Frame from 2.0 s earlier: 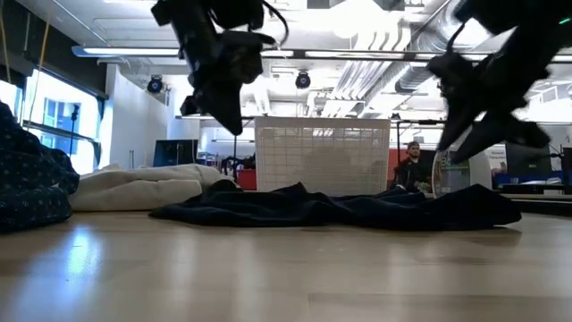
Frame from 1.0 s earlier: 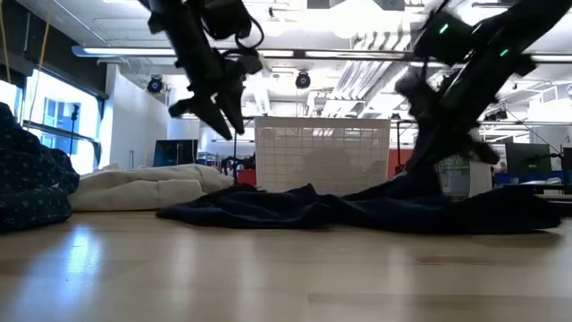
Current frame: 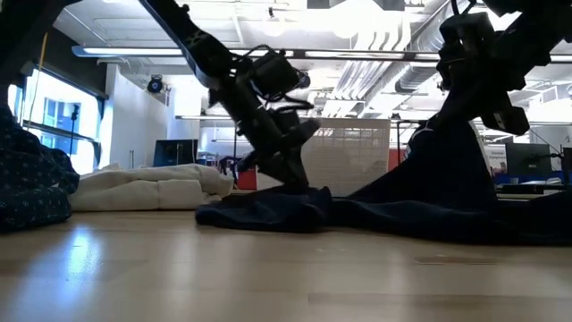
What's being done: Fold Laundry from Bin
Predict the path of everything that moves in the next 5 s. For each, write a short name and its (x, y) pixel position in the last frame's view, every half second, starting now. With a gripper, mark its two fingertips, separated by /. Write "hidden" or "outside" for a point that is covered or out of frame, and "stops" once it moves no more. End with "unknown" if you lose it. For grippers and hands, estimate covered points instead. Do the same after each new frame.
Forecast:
navy Puma T-shirt: (413, 201) (400, 175) (379, 149) (366, 139) (359, 139) (369, 162) (384, 191) (399, 220) (414, 230) (420, 233) (418, 225)
robot's left gripper: (299, 188)/(306, 186) (310, 28)/(310, 28) (269, 4)/(269, 4) (280, 21)/(280, 21) (273, 26)/(273, 26) (316, 152)/(317, 152) (300, 126)/(307, 121) (268, 201)/(273, 197) (288, 168)/(291, 168) (237, 202)/(241, 199) (265, 200)/(265, 203)
robot's right gripper: (438, 127)/(439, 127) (472, 29)/(472, 30) outside (483, 35)/(484, 36) (455, 17)/(455, 18) (474, 161)/(479, 164) (489, 151)/(504, 157) (455, 217)/(457, 218) (523, 189)/(523, 189) (393, 194)/(393, 194) (444, 209)/(444, 209)

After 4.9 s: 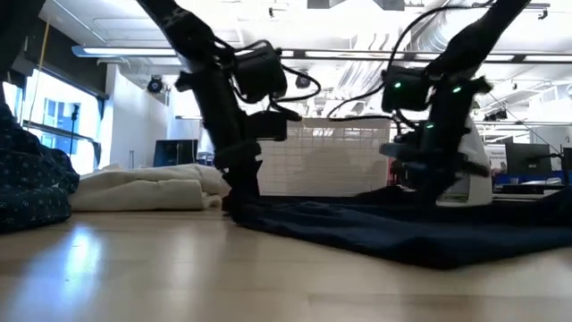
navy Puma T-shirt: (420, 225) (411, 224) (411, 222) (378, 228) (344, 234) (333, 235) (359, 226) (347, 226) (340, 226) stops
robot's left gripper: (257, 209)/(258, 211) (262, 177)/(261, 175) (278, 158)/(277, 147) (342, 243)/(347, 235) (230, 174)/(230, 171) (172, 240)/(171, 239) (222, 178)/(221, 175) (127, 230)/(125, 228) (122, 115)/(116, 110) (62, 166)/(8, 152) (53, 233)/outside
robot's right gripper: (425, 215)/(425, 215) (447, 199)/(447, 199) (401, 177)/(401, 177) (500, 172)/(500, 172) (529, 177)/(529, 177) (546, 244)/(546, 244) (521, 164)/(521, 164) outside outside outside outside/(561, 200)

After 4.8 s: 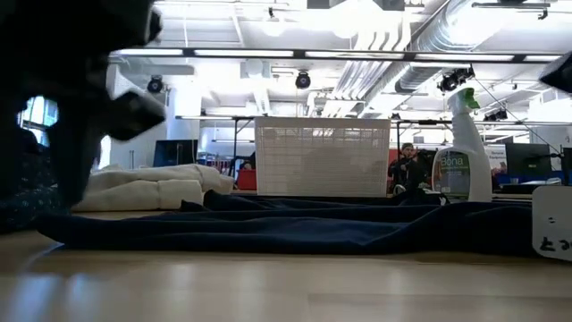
navy Puma T-shirt: (335, 226) (342, 231) (349, 236) (349, 236) (349, 236) (343, 201) (337, 166) (322, 157) (307, 161) (300, 163) (311, 162)
robot's left gripper: (62, 200)/outside (71, 245)/(28, 247) (128, 87)/(127, 86) (150, 101)/(99, 60) (175, 263)/(121, 266) (207, 71)/(207, 70) outside outside outside outside outside
robot's right gripper: outside outside/(562, 247) outside outside outside outside outside outside outside outside outside

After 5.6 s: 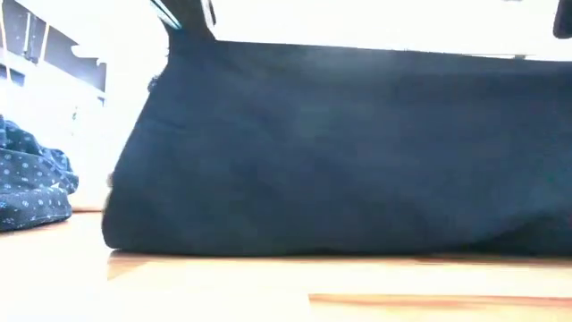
navy Puma T-shirt: (357, 152) (382, 184) (380, 173) (374, 158) (390, 190) (405, 213) (416, 203) (428, 192) (436, 187) (426, 204) (425, 207)
robot's left gripper: (203, 43)/(203, 43) (255, 139)/(255, 139) (194, 52)/(194, 52) (251, 91)/(251, 91) (274, 173)/(274, 173) (256, 170)/(256, 168) (310, 135)/(308, 130) (262, 131)/(260, 128) (264, 76)/(263, 74) (291, 147)/(293, 143) (298, 209)/(297, 210)
robot's right gripper: outside (528, 146)/(529, 146) outside (565, 110)/(565, 110) (511, 165)/(512, 165) (499, 139)/(513, 154) (529, 154)/(530, 166) (484, 170)/(485, 174) (489, 90)/(489, 91) (487, 144)/(487, 144) (494, 143)/(494, 144)

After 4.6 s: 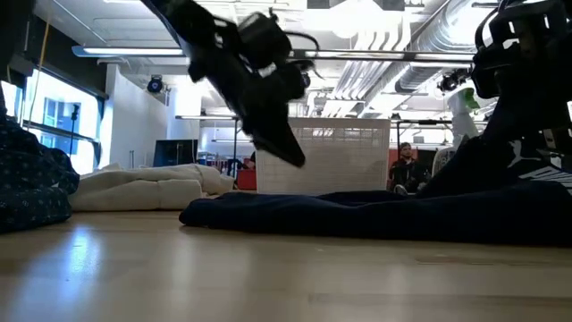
navy Puma T-shirt: (425, 207) (425, 207) (423, 205) (422, 202) (420, 199) (418, 202) (416, 204) (416, 205) (416, 205) (412, 199) (406, 191)
robot's left gripper: (301, 163)/(302, 159) (299, 207)/(299, 208) (304, 152)/(304, 152) (307, 208)/(309, 207) (303, 164)/(303, 164) (271, 202)/(272, 201) (277, 198)/(277, 199) (280, 168)/(280, 168) (283, 190)/(288, 188) (286, 181)/(286, 181) (272, 102)/(272, 102)
robot's right gripper: (486, 143)/(486, 143) (494, 143)/(494, 144) (510, 110)/(510, 110) (501, 114)/(501, 114) (512, 108)/(512, 108) (511, 129)/(511, 130) (511, 129)/(511, 129) (514, 130)/(514, 131) (515, 132)/(515, 132) (516, 131)/(516, 131) outside

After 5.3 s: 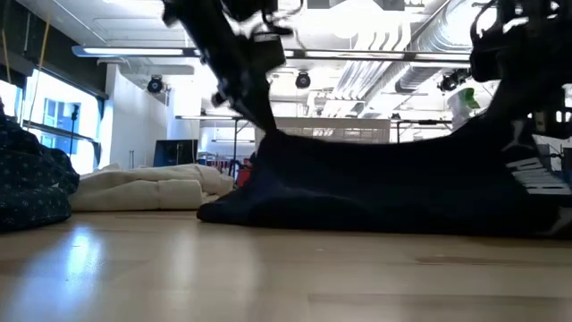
navy Puma T-shirt: (402, 185) (402, 195) (402, 205) (402, 211) (402, 211) (402, 209) (414, 193) (437, 167) (428, 163) (405, 153) (395, 148)
robot's left gripper: (274, 131)/(274, 131) (280, 137)/(280, 137) (280, 180)/(283, 180) (291, 127)/(298, 121) (326, 93)/(332, 85) (329, 90)/(332, 81) (359, 63)/(361, 50) (402, 68)/(411, 45) (411, 71)/(416, 49) (407, 61)/(406, 50) (394, 31)/(394, 31)
robot's right gripper: (490, 121)/(490, 121) (482, 117)/(482, 118) (477, 161)/(481, 164) (509, 136)/(527, 152) (504, 189)/(540, 210) (475, 214)/(485, 223) (458, 124)/(458, 124) (437, 105)/(436, 105) (418, 91)/(418, 91) (400, 84)/(399, 86) (473, 91)/(463, 114)

